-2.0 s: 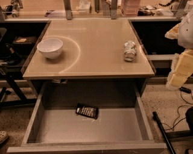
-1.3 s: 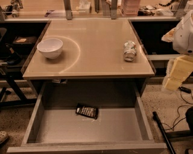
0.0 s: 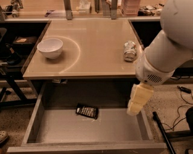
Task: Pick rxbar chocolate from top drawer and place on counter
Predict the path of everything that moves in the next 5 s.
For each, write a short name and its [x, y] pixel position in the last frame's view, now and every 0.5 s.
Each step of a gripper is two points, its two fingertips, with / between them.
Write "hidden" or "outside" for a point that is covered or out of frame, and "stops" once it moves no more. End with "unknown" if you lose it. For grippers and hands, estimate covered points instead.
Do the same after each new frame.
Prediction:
robot gripper with yellow fingers: [131, 114]/[136, 63] [110, 125]/[118, 82] [101, 129]/[110, 88] [95, 130]/[104, 93] [83, 130]/[92, 98] [82, 131]/[91, 100] [80, 133]/[89, 103] [78, 132]/[87, 102] [80, 131]/[87, 102] [83, 131]/[89, 104] [84, 130]/[91, 103]

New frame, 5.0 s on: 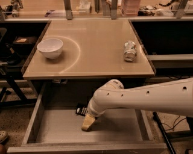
black rxbar chocolate bar: [87, 112] [87, 112] [88, 113] [90, 111] [94, 105] [94, 93] [94, 79] [93, 69] [93, 65] [92, 61] [92, 59]
robot gripper with yellow fingers: [84, 130]/[91, 103] [86, 126]/[91, 106] [87, 122]/[91, 109] [89, 117]/[92, 109] [94, 112]/[97, 103] [94, 100]/[96, 91] [94, 85]/[96, 76] [93, 75]/[96, 66] [93, 70]/[95, 62] [92, 65]/[95, 57] [92, 65]/[95, 53]

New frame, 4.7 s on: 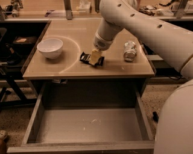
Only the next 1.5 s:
robot gripper with yellow fingers: [92, 64]/[94, 56] [92, 65]/[95, 52] [91, 66]/[96, 47] [91, 67]/[96, 44]

